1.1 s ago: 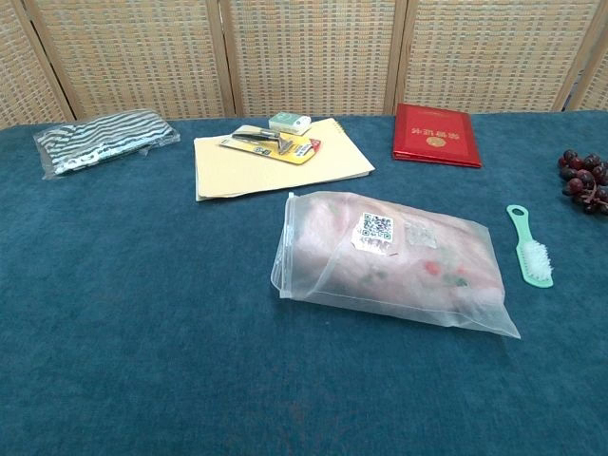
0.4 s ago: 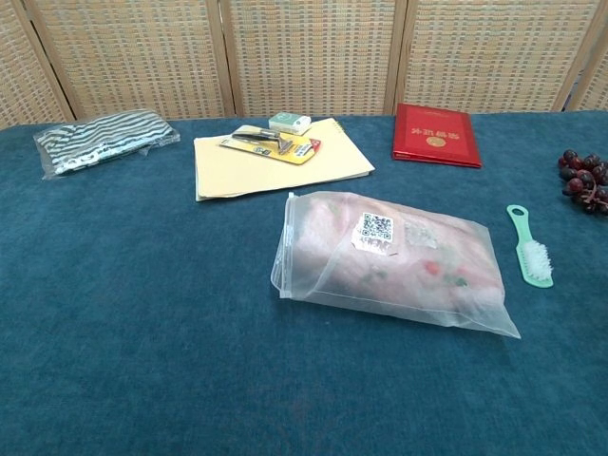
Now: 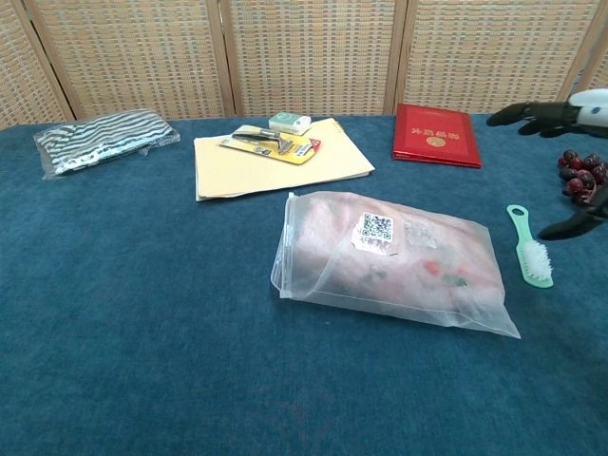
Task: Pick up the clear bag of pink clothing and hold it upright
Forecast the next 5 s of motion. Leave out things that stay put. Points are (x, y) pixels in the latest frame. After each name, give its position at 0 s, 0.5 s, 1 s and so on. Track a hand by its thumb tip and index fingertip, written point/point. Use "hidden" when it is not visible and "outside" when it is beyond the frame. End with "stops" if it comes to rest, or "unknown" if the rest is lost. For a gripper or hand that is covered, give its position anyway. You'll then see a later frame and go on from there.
clear plastic zip bag: (390, 260) (390, 260) (390, 261) (389, 265) (366, 232) (296, 145) (273, 146) (262, 144) (266, 147) (276, 175) (289, 217)
pink floral clothing: (391, 253) (391, 253) (391, 254) (390, 258) (368, 229) (298, 142) (275, 143) (266, 142) (270, 145) (280, 172) (294, 214)
left robot hand: outside outside outside outside outside (62, 130)/(106, 48) (160, 132)/(194, 71) (167, 143)/(213, 68) (174, 145)/(223, 83) (190, 167)/(233, 115) (213, 202)/(247, 159)
right robot hand: (539, 236)/(486, 123) (423, 278)/(387, 182) (422, 297)/(387, 203) (411, 290)/(379, 207) (380, 249)/(365, 189) (313, 164)/(298, 101) (291, 163)/(275, 102) (283, 165)/(270, 102) (287, 166)/(272, 103) (339, 184)/(312, 110) (420, 213)/(373, 122)

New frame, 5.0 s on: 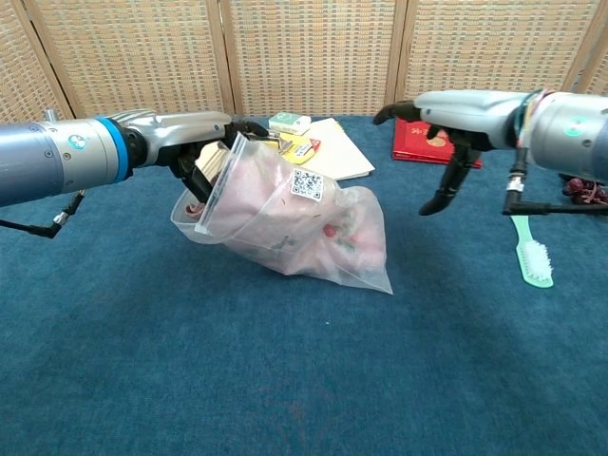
clear plastic zip bag: (289, 217) (282, 195) (284, 192) (287, 192) (288, 191) (286, 189) (281, 187) (277, 186) (273, 187) (271, 186) (280, 180)
pink floral clothing: (294, 214) (286, 193) (287, 189) (289, 189) (290, 188) (288, 187) (284, 185) (279, 184) (276, 185) (274, 184) (272, 173)
left robot hand: (213, 202)/(247, 159) (211, 163)/(244, 122) (222, 154)/(252, 112) (226, 155)/(256, 113) (229, 154)/(259, 111) (228, 153)/(258, 111) (226, 152)/(256, 110) (224, 153)/(254, 112) (223, 154)/(254, 113) (220, 153)/(250, 112) (211, 138)/(238, 99)
right robot hand: (420, 213)/(373, 122) (461, 224)/(403, 144) (348, 264)/(387, 244) (308, 278)/(343, 259) (304, 282)/(337, 266) (292, 277)/(323, 262) (276, 267)/(304, 254) (280, 262)/(302, 251) (279, 262)/(299, 252) (280, 263)/(297, 252) (301, 250)/(319, 240)

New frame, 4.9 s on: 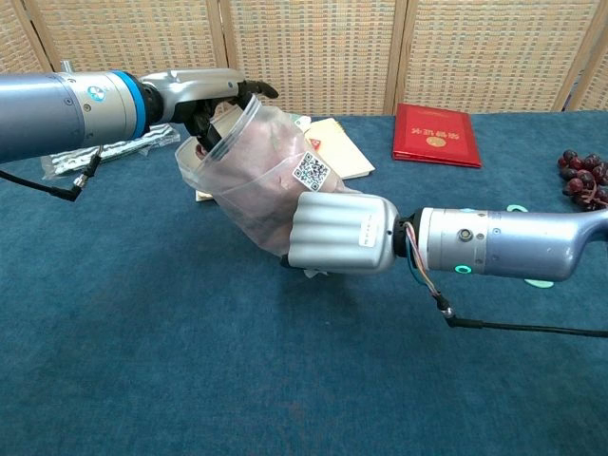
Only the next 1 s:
clear plastic zip bag: (271, 187) (316, 151) (443, 181)
pink floral clothing: (274, 185) (264, 122) (76, 136)
left robot hand: (219, 154)/(249, 113) (179, 76)/(196, 45) (35, 36)/(54, 23)
right robot hand: (281, 261)/(298, 251) (379, 207)/(400, 198) (505, 192)/(532, 183)

